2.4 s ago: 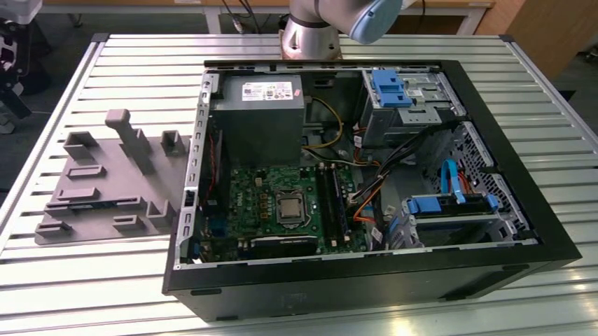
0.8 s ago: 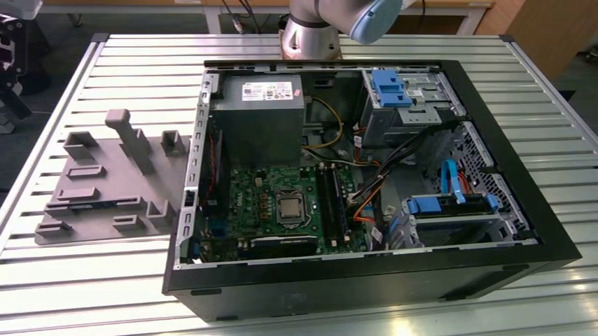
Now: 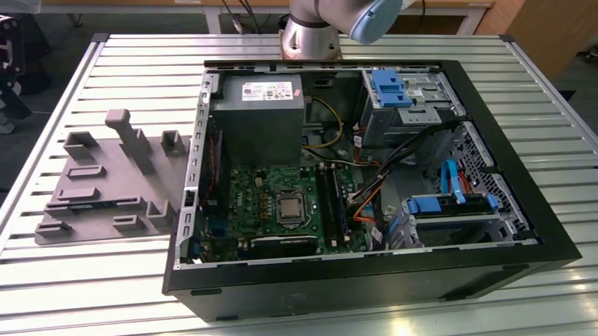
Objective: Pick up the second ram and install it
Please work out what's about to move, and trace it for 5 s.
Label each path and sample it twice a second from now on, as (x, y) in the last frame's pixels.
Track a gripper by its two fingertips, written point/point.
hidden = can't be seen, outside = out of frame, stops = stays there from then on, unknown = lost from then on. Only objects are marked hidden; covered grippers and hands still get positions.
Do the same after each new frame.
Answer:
gripper: (25, 117)/(25, 118) (25, 117)/(25, 118) (25, 117)/(25, 118) (25, 117)/(25, 118) (25, 118)/(25, 118) (26, 119)/(25, 119) (26, 119)/(25, 120) (31, 115)/(23, 126) (37, 115)/(24, 135) (42, 120)/(27, 142) (43, 123)/(29, 145)

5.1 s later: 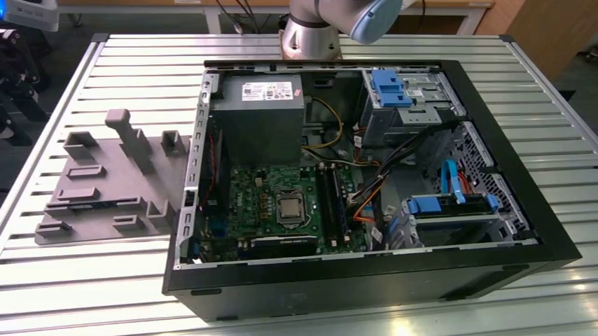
gripper: (43, 123)/(29, 145) (44, 124)/(30, 146) (46, 126)/(31, 148) (47, 128)/(33, 150) (50, 132)/(37, 154) (52, 135)/(38, 157) (54, 140)/(41, 163) (54, 141)/(41, 163) stops

